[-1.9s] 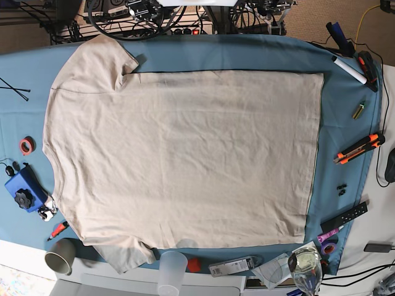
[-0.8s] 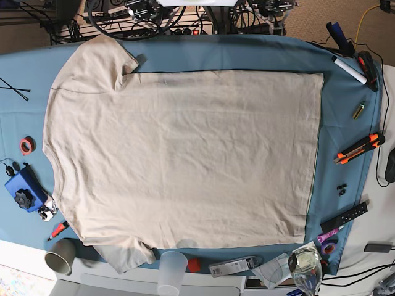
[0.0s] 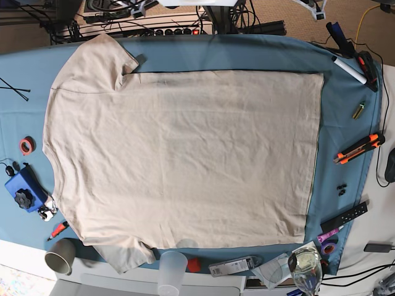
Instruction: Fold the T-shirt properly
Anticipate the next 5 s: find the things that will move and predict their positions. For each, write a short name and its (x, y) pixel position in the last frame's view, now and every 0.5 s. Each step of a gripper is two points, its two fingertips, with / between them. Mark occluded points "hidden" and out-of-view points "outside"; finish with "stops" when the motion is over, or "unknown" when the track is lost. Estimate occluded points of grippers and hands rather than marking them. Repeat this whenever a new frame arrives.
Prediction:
robot's left gripper: (307, 1)/(306, 1) outside outside (318, 8)/(317, 8) (322, 18)/(321, 18) (329, 23)/(327, 23) (350, 44)/(336, 41) (349, 47)/(336, 45) (354, 61)/(341, 59) (346, 89)/(325, 90) (330, 88)/(313, 93)
robot's right gripper: outside outside outside (98, 22)/(98, 22) (72, 46)/(72, 46) (66, 51)/(48, 54) (57, 68)/(40, 69) (77, 50)/(67, 48) (81, 57)/(71, 55) (83, 54)/(73, 52) (84, 52)/(74, 50)

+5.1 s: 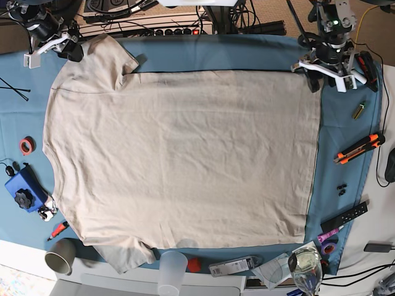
beige T-shirt: (175, 157) (175, 157) (175, 157) (175, 156) (175, 148) (177, 129) (177, 130) (177, 138) (175, 143) (173, 151) (173, 156)
robot's left gripper: (330, 87)/(314, 92) (327, 82)/(311, 87) (316, 85)/(311, 86) (315, 87)/(313, 88) (318, 80)/(316, 80) (334, 62)/(332, 62) (336, 66)/(335, 66) (340, 77)/(338, 78) (328, 86)/(326, 86) (331, 111)/(329, 111) (332, 134)/(330, 134)
robot's right gripper: (84, 52)/(74, 50) (84, 52)/(74, 50) (83, 54)/(80, 53) (83, 55)/(83, 55) (64, 41)/(64, 41) (48, 28)/(47, 28) (51, 40)/(51, 40) (44, 60)/(44, 60) (51, 80)/(50, 80) (54, 92)/(53, 91) (53, 111)/(53, 110)

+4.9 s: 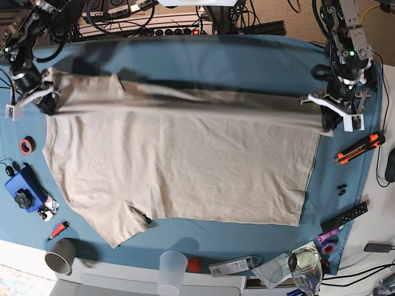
robot's left gripper: (331, 130)/(329, 130) (317, 142)/(316, 142) (312, 159)/(311, 159) (311, 160)/(309, 160) (312, 162)/(309, 162) (322, 166)/(304, 166) (335, 143)/(317, 145) (321, 136)/(304, 137) stops
robot's right gripper: (55, 106)/(55, 106) (56, 121)/(55, 121) (55, 136)/(55, 136) (61, 144)/(61, 143) (62, 156)/(56, 153) (56, 170)/(48, 167) (55, 168)/(48, 166) (46, 157)/(39, 153) (39, 118)/(33, 113) (53, 111)/(47, 106) (54, 109)/(53, 107)

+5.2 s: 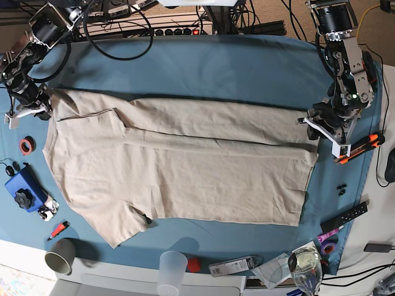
beige T-shirt: (172, 162) (173, 161) (180, 157) (186, 153) (189, 152) (189, 152) (189, 152) (190, 149) (190, 139) (188, 123) (189, 118)
robot's left gripper: (318, 135)/(306, 136) (312, 133)/(310, 133) (317, 125)/(316, 125) (332, 112)/(331, 112) (332, 113)/(331, 113) (332, 113)/(331, 113) (332, 113)/(331, 113) (332, 113)/(331, 113) (338, 101)/(337, 101) (340, 87)/(339, 87) (348, 87)/(347, 87)
robot's right gripper: (59, 107)/(59, 107) (61, 106)/(61, 106) (54, 92)/(53, 92) (42, 80)/(41, 80) (51, 86)/(42, 83) (68, 100)/(59, 98) (79, 97)/(72, 94) (79, 90)/(78, 90) (60, 81)/(59, 81) (55, 62)/(55, 62) (55, 61)/(55, 61)

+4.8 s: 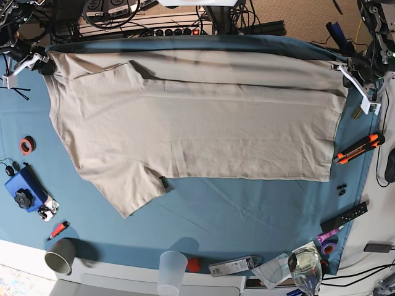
beige T-shirt: (189, 118) (189, 117) (175, 113) (175, 113) (175, 113) (175, 113) (175, 113) (175, 113) (175, 113) (176, 111) (177, 109)
robot's left gripper: (348, 87)/(347, 87) (355, 86)/(344, 85) (359, 96)/(348, 95) (360, 98)/(348, 96) (361, 117)/(349, 115) (360, 129)/(349, 128) (351, 126)/(340, 124) stops
robot's right gripper: (55, 61)/(55, 61) (56, 63)/(53, 61) (36, 68)/(32, 67) (36, 66)/(29, 64) (3, 114)/outside (23, 168)/(13, 167) (60, 183)/(51, 182) (72, 162)/(63, 161) (68, 153)/(67, 153) (55, 130)/(54, 130) (55, 111)/(54, 111)

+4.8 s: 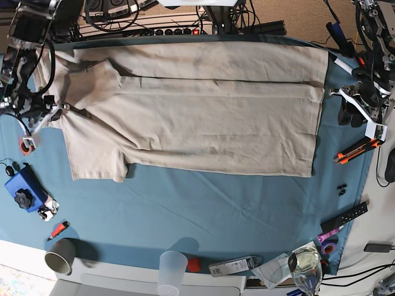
beige T-shirt: (177, 109) (177, 108) (178, 108) (178, 107) (178, 107) (178, 107) (178, 107) (177, 107) (177, 107) (177, 101) (177, 94)
robot's left gripper: (351, 127)/(340, 125) (351, 128)/(340, 126) (351, 127)/(340, 125) (351, 127)/(340, 125) (345, 141)/(327, 136) (324, 170)/(307, 166) (304, 172)/(288, 170) (301, 170)/(300, 170) (300, 172)/(299, 172) (309, 146)/(308, 146) (320, 136)/(319, 135)
robot's right gripper: (59, 110)/(58, 110) (59, 110)/(51, 111) (45, 153)/(37, 151) (65, 165)/(59, 162) (101, 165)/(94, 163) (101, 163)/(94, 162) (101, 163)/(94, 162) (97, 160)/(96, 160) (80, 176)/(79, 176) (65, 159)/(64, 159) (53, 130)/(52, 131)

